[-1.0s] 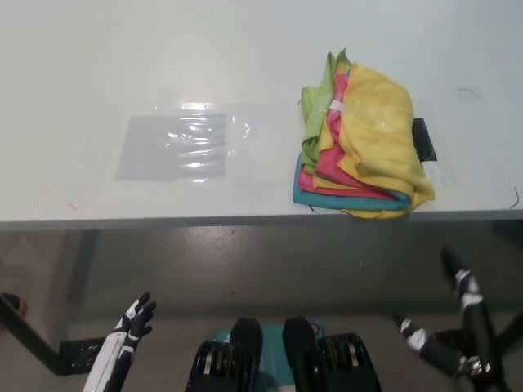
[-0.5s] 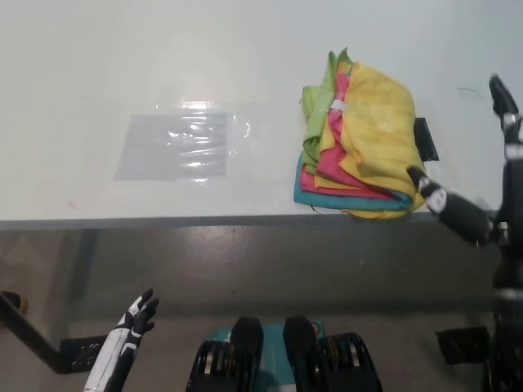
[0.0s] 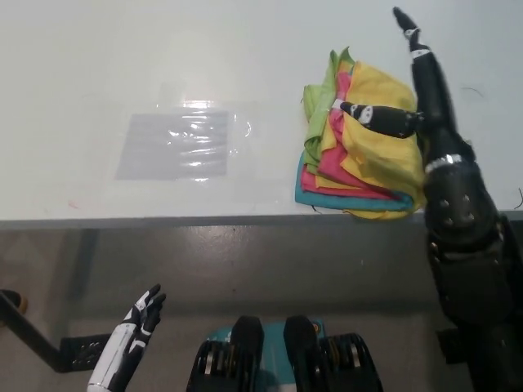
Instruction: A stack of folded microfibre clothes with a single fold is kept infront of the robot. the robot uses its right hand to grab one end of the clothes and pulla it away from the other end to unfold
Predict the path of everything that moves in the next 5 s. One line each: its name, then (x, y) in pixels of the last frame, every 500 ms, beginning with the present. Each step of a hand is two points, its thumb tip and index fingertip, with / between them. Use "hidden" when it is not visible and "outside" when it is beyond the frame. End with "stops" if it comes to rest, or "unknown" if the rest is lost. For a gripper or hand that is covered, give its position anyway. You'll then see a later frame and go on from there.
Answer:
stack of multicoloured microfibre cloths: (361, 142) (361, 142) (360, 143) (364, 145) (369, 153) (377, 153) (400, 155) (408, 155) stops
left robot hand: (160, 305)/(159, 285) (163, 314)/(162, 284) (168, 310)/(169, 281) (169, 305)/(169, 275) (170, 304)/(171, 276) (172, 314)/(170, 285) (170, 330)/(166, 303) (159, 346)/(155, 320) (160, 348)/(156, 322) (159, 344)/(157, 321) (160, 335)/(158, 317)
right robot hand: (340, 105)/(395, 8) (318, 130)/(355, 51) (310, 147)/(342, 82) (346, 121)/(365, 78) (370, 118)/(384, 91) (411, 125)/(428, 83) (485, 145)/(506, 123) outside outside (418, 300)/(502, 222) (373, 340)/(426, 270)

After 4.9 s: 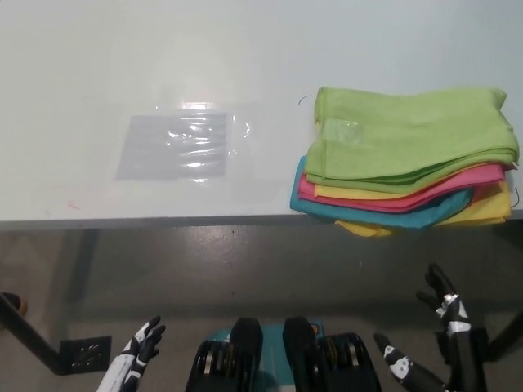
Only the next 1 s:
right robot hand: (377, 335)/(432, 265) (360, 362)/(403, 288) (350, 378)/(385, 299)

